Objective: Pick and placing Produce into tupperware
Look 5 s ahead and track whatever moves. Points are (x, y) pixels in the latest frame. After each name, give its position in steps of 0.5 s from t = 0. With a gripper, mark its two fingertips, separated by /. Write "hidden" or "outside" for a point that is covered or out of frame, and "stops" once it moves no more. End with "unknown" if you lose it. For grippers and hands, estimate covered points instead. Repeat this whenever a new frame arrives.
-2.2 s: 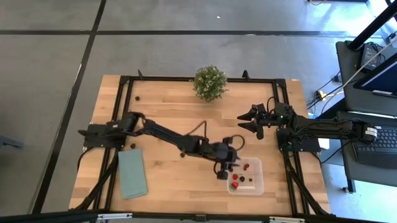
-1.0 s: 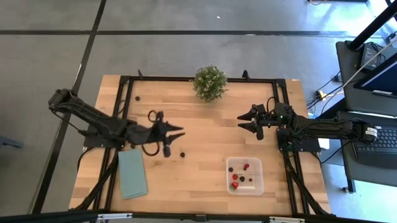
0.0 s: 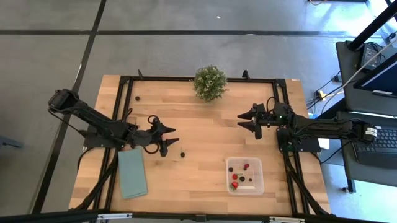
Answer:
blackberry: (182, 155) (182, 155) (182, 155) (182, 155) (182, 155) (182, 155) (182, 154) (182, 152) (193, 148) (217, 151) (234, 162)
robot's left gripper: (176, 130)/(179, 138) (179, 140)/(181, 148) (185, 148)/(190, 156) (183, 151)/(188, 158) (181, 151)/(186, 157) (181, 149)/(187, 155) (182, 149)/(187, 154) (183, 150)/(186, 153) (191, 144)/(193, 148) (223, 148)/(223, 153) (241, 162)/(240, 167)

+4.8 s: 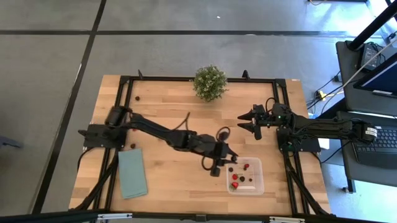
blackberry: (234, 159) (233, 167) (233, 173) (231, 175) stops
robot's left gripper: (238, 156)/(237, 161) (238, 169)/(237, 173) (237, 169)/(236, 174) (239, 164)/(237, 171) (235, 137)/(233, 148) (194, 116)/(193, 127) (168, 122)/(170, 131) (160, 130)/(162, 139) (160, 134)/(162, 143) stops

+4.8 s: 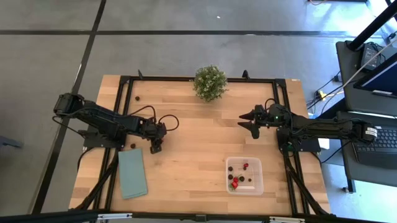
pale red cherry: (161, 140) (166, 139) (194, 136) (224, 149) (230, 157) (237, 166) (242, 173) stops
robot's left gripper: (161, 136)/(162, 141) (162, 137)/(163, 140) (194, 131)/(194, 135) (232, 150)/(231, 154) (243, 169)/(241, 172) (240, 167)/(239, 172) (236, 152)/(235, 157) (194, 101)/(195, 105) (155, 94)/(157, 96) (144, 104)/(148, 108) (143, 115)/(150, 120)

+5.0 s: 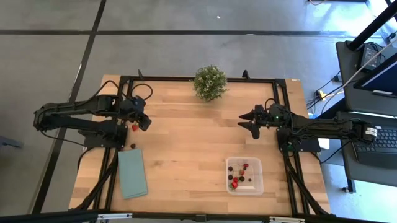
robot's left gripper: (143, 115)/(150, 120) (135, 118)/(142, 123) (133, 121)/(140, 126) (133, 121)/(140, 126) (131, 121)/(137, 127) (132, 122)/(137, 128) (129, 127)/(135, 133) (131, 127)/(136, 133) (132, 126)/(136, 132) stops

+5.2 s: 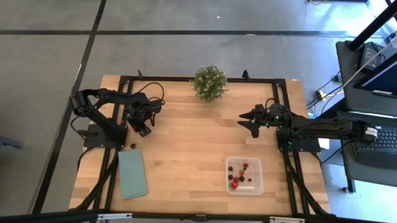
strawberry: (136, 126) (187, 128) (207, 135) (230, 153) (236, 165) (236, 169) stops
robot's left gripper: (135, 128)/(137, 131) (167, 134)/(167, 137) (215, 129)/(214, 134) (235, 157)/(234, 162) (243, 166)/(241, 170) (240, 167)/(239, 172) (239, 166)/(238, 172) (218, 127)/(218, 134) (166, 90)/(169, 96) (147, 85)/(152, 89) (141, 93)/(145, 96)

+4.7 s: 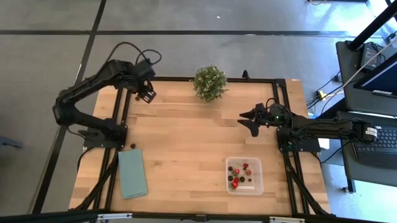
robot's left gripper: (138, 88)/(143, 91) (143, 94)/(147, 97) (141, 95)/(149, 100) (145, 96)/(152, 101) (138, 96)/(146, 99) (135, 93)/(142, 95) (137, 92)/(143, 94) (141, 88)/(146, 92) (138, 88)/(145, 93) (139, 86)/(146, 92) (135, 98)/(142, 103)

